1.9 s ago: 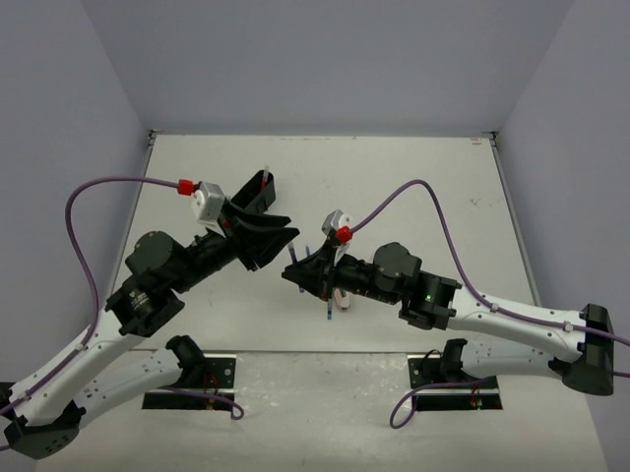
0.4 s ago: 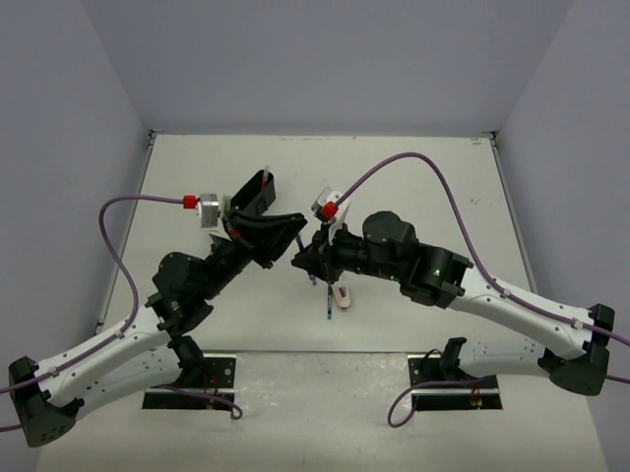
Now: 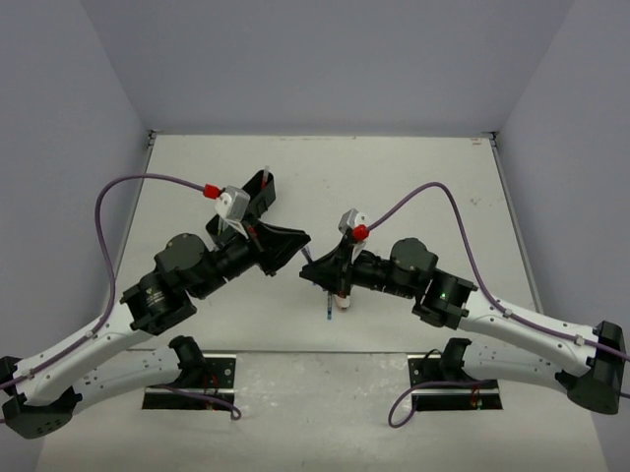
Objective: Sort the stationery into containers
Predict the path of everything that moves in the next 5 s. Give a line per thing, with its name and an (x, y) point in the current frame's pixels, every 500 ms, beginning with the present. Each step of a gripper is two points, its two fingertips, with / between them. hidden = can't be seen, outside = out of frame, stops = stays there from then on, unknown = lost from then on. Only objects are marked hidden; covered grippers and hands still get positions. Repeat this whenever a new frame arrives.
purple pen: (311, 263) (313, 261) (316, 263) (319, 260) (318, 265) (317, 267) (318, 267) (319, 266) (310, 251) stops
robot's left gripper: (305, 232)/(307, 234) (303, 229)/(313, 240) (314, 235)/(319, 243) (321, 241)/(321, 242) (318, 239)/(326, 251) (314, 232)/(321, 244) (314, 229)/(322, 242) (321, 235)/(324, 240) (327, 231)/(329, 233) (325, 222)/(327, 223) (298, 201)/(301, 202)
robot's right gripper: (301, 269)/(302, 267) (302, 271)/(302, 269) (304, 271)/(305, 269) (306, 267)/(307, 265) (304, 273)/(304, 271) (304, 276)/(305, 274) (306, 277)/(306, 275) (307, 276)/(308, 274) (306, 262)/(307, 260) (298, 255)/(299, 254) (314, 244)/(333, 225)

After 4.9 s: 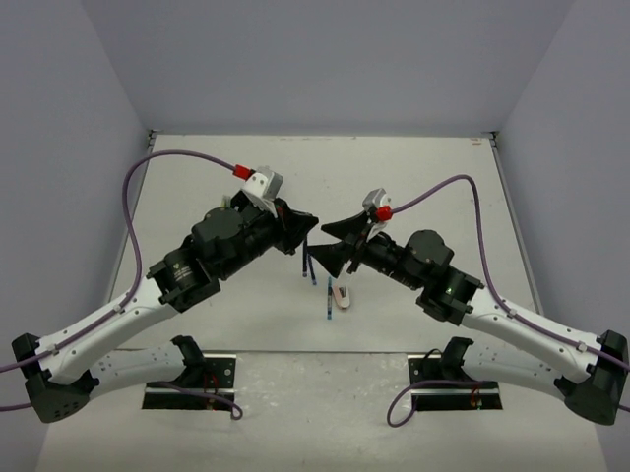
purple pen: (305, 251) hidden hidden hidden (268, 181) stops
dark blue pen: (310, 265) (310, 265) (310, 265) (310, 265) (310, 265) (310, 265) (310, 265) (310, 265) (312, 261) (357, 253) (402, 246)
robot's left gripper: (314, 216)/(316, 217) (264, 144)/(266, 144) (250, 128)/(252, 127) (248, 151)/(257, 149) (230, 156)/(262, 147) (204, 230)/(237, 229) (204, 239)/(238, 239) (206, 239)/(239, 239) (207, 240)/(241, 239) (272, 241)/(303, 246) (364, 237)/(380, 247)
robot's right gripper: (306, 246)/(321, 227) (335, 242)/(358, 227) (342, 247)/(365, 233) (342, 247)/(365, 233) (335, 252)/(360, 238) (304, 243)/(330, 238) (307, 271)/(321, 267) (311, 269)/(316, 268) (310, 266)/(311, 265) (393, 232)/(395, 233) (416, 244)/(417, 244)

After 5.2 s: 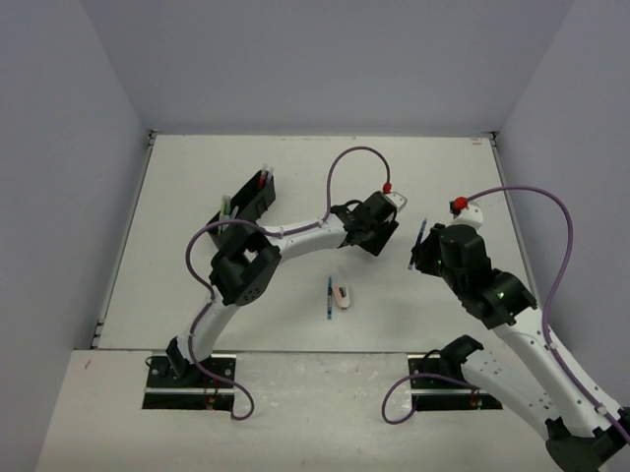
dark blue pen: (417, 244) (416, 244) (415, 245) (413, 246) (413, 246) (392, 253) (333, 276) (315, 278) (305, 277) (295, 276) (295, 273)
clear pen cap: (371, 258) (371, 258) (371, 258) (371, 258) (371, 258) (353, 265) (307, 223) (297, 223) (292, 230) (288, 238) (288, 239)
robot's left gripper: (366, 240)/(379, 249) (368, 246)/(377, 253) (372, 249)/(374, 251) (369, 250)/(374, 253) (369, 251)/(372, 253) (356, 257)/(358, 258) (319, 197)/(322, 198) (286, 223)/(288, 224) stops
robot's right gripper: (416, 248)/(418, 248) (416, 249)/(417, 249) (414, 250)/(416, 250) (413, 251)/(414, 251) (412, 251)/(414, 251) (396, 255)/(398, 255) (342, 274)/(342, 273) (307, 278)/(307, 277) (299, 278)/(300, 277) (294, 283)/(295, 282) (297, 278)/(297, 276)

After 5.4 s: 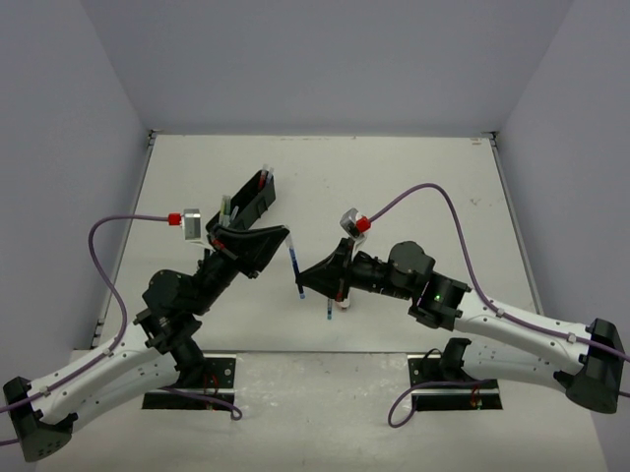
dark blue pen: (296, 270) (294, 267) (291, 263) (290, 254) (289, 251) (292, 260) (296, 267) (300, 273) (304, 274) (303, 268) (305, 266)
clear pen cap: (289, 239) (286, 236) (282, 233) (281, 222) (278, 219) (286, 230) (291, 239) (295, 247) (297, 250) (292, 242) (292, 239)
robot's left gripper: (285, 227)/(286, 228) (286, 228)/(287, 229) (281, 224)/(282, 225) (283, 226)/(285, 228) (292, 236)/(292, 236) (297, 249)/(297, 249) (287, 226)/(298, 261) (297, 230)/(301, 243) (305, 246)/(305, 248) (301, 244)/(301, 246) (303, 254)/(304, 255)
robot's right gripper: (297, 277)/(297, 276) (297, 272)/(297, 271) (293, 266)/(293, 265) (290, 261)/(291, 260) (290, 256)/(291, 254) (276, 267)/(277, 263) (280, 271)/(280, 269) (284, 284)/(284, 282) (289, 286)/(289, 284) (292, 276)/(293, 274) (291, 272)/(291, 270)

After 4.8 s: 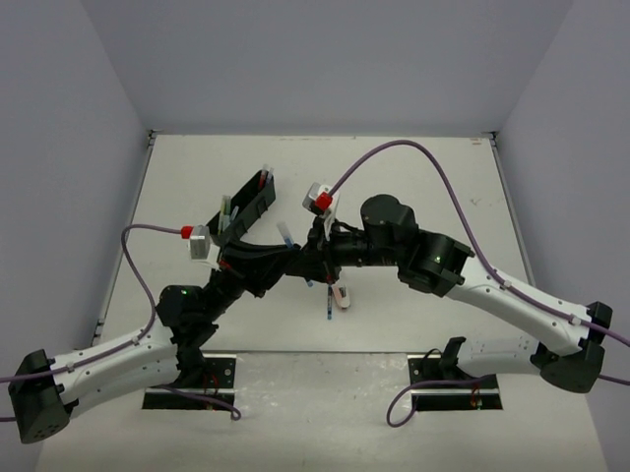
dark blue pen: (298, 260) (315, 275) (320, 286) (321, 291) (325, 290) (326, 291) (305, 241) (288, 201) hidden hidden (266, 184)
clear pen cap: (283, 231) (304, 250) (312, 263) (313, 270) (312, 269) (316, 270) (296, 219) (279, 177) hidden hidden (269, 173)
robot's left gripper: (302, 250)/(302, 251) (295, 243)/(304, 260) (318, 247)/(322, 263) (326, 268)/(327, 275) (329, 271)/(330, 272) (329, 272)/(329, 273) (327, 238)/(327, 239) (249, 157)/(250, 157) (255, 142)/(256, 142) (247, 163)/(266, 161) (216, 167)/(251, 157)
robot's right gripper: (286, 264)/(287, 263) (301, 276)/(301, 274) (306, 297)/(305, 295) (306, 301)/(306, 299) (312, 294)/(312, 291) (313, 301)/(313, 299) (312, 306)/(316, 272) (338, 258)/(368, 241) (340, 257)/(373, 245) (341, 256)/(374, 244) (333, 262)/(359, 253)

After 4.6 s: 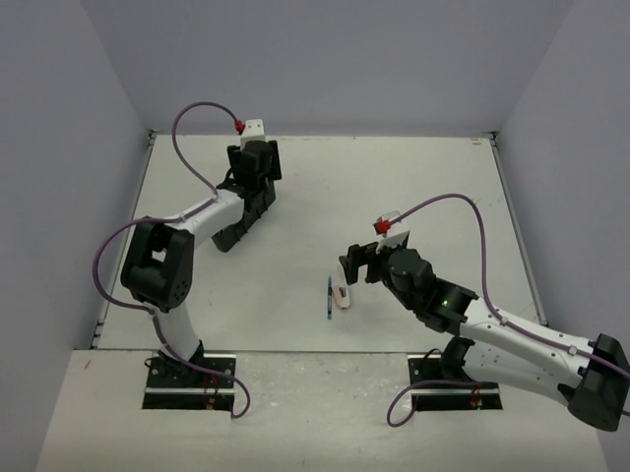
light blue pen: (330, 297) (330, 297) (330, 297) (330, 297) (328, 295) (326, 294) (329, 289) hidden hidden (409, 255) (402, 254)
robot's left gripper: (245, 166)/(270, 163) (204, 176)/(239, 168) (209, 240)/(243, 240) (211, 241)/(245, 243) (212, 241)/(246, 244) (215, 242)/(249, 245) (248, 245)/(279, 241) (318, 244)/(350, 240) (340, 249)/(362, 252) (323, 227)/(343, 239) (334, 223)/(354, 244)
robot's right gripper: (341, 257)/(374, 245) (331, 262)/(350, 257) (326, 299)/(333, 298) (328, 305)/(334, 305) (324, 304)/(328, 304) (322, 302)/(323, 302) (365, 254)/(366, 254) (407, 260)/(408, 260) (412, 263)/(413, 264) (407, 264)/(408, 264) (397, 262)/(398, 263)

